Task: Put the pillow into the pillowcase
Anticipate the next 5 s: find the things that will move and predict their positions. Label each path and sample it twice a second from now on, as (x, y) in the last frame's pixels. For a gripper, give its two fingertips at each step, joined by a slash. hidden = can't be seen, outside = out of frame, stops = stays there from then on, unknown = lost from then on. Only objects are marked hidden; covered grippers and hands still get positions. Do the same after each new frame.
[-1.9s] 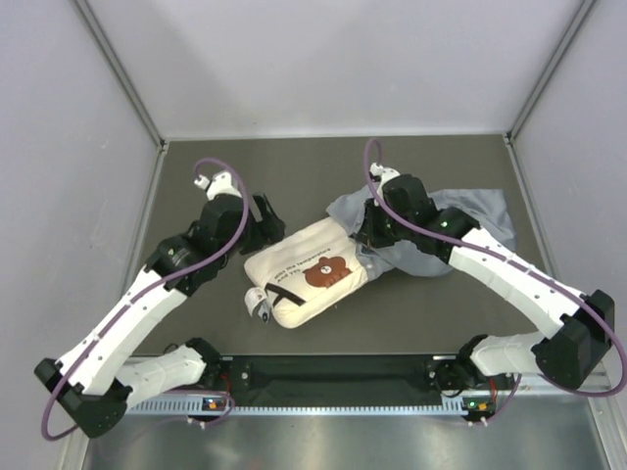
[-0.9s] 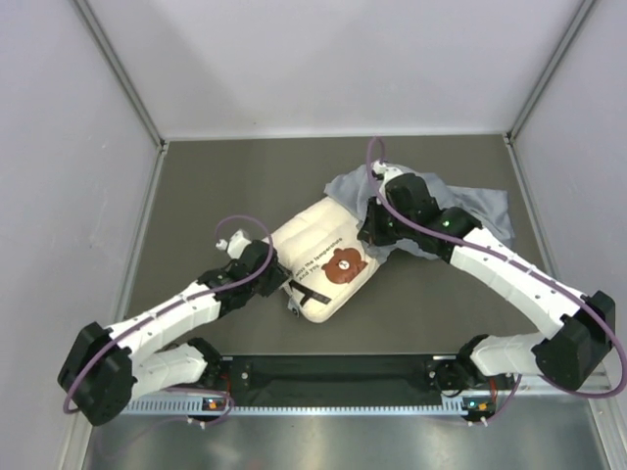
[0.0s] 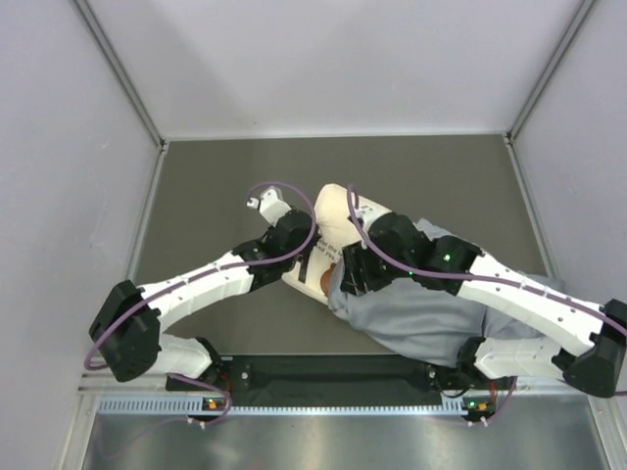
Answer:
cream pillow with bear print: (351, 255) (351, 285) (358, 292) (356, 291) (362, 267) (378, 265) (382, 216) (375, 198) (357, 209) (374, 222) (394, 232)
grey pillowcase: (436, 299) (433, 305) (435, 308) (433, 306) (433, 280) (437, 266) (419, 220) (390, 177) (394, 178) (405, 183) (414, 186)
robot's left gripper: (315, 227)/(315, 227) (299, 272)/(299, 272) (306, 283)/(306, 283) (301, 281)/(301, 281) (313, 262)/(313, 262) (332, 259)/(332, 259) (347, 206)/(347, 206) (367, 185)/(385, 185) (291, 224)/(324, 221) (286, 229)/(316, 230) (267, 229)/(293, 222)
robot's right gripper: (342, 286)/(358, 278) (375, 239)/(404, 235) (399, 263)/(422, 257) (404, 249)/(404, 249) (349, 215)/(349, 215) (342, 214)/(342, 214) (323, 158)/(323, 158) (360, 141)/(360, 141) (383, 112)/(383, 112) (385, 110)/(385, 110) (399, 107)/(399, 107)

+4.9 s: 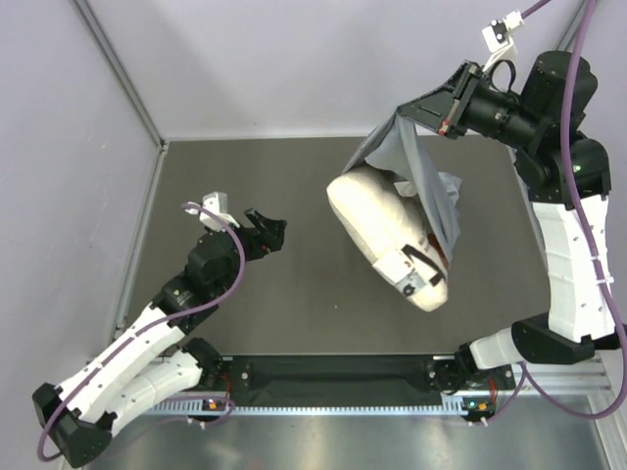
cream pillow with bear print: (394, 232) (395, 231) (394, 209) (390, 179) (381, 166) (362, 182) (298, 183) (291, 223) (311, 252) (315, 257) (315, 257)
grey pillowcase: (414, 186) (413, 185) (412, 182) (402, 167) (386, 155) (361, 160) (283, 164) (279, 220) (304, 256) (310, 260) (310, 260)
robot's left gripper: (259, 229)/(286, 221) (330, 242)/(351, 243) (356, 225)/(382, 228) (365, 208)/(365, 208) (322, 102)/(322, 102) (274, 67)/(274, 67) (167, 40)/(167, 40) (260, 77)/(260, 77) (372, 194)/(395, 199) (339, 193)/(380, 199) (211, 237)/(242, 236)
robot's right gripper: (398, 107)/(398, 107) (398, 106)/(398, 106) (396, 99)/(396, 99) (410, 90)/(410, 90) (465, 26)/(465, 26) (472, 20)/(472, 20) (388, 52)/(388, 52) (379, 111)/(379, 111) (447, 187)/(460, 200) (453, 190)/(477, 205) (454, 212)/(485, 216)

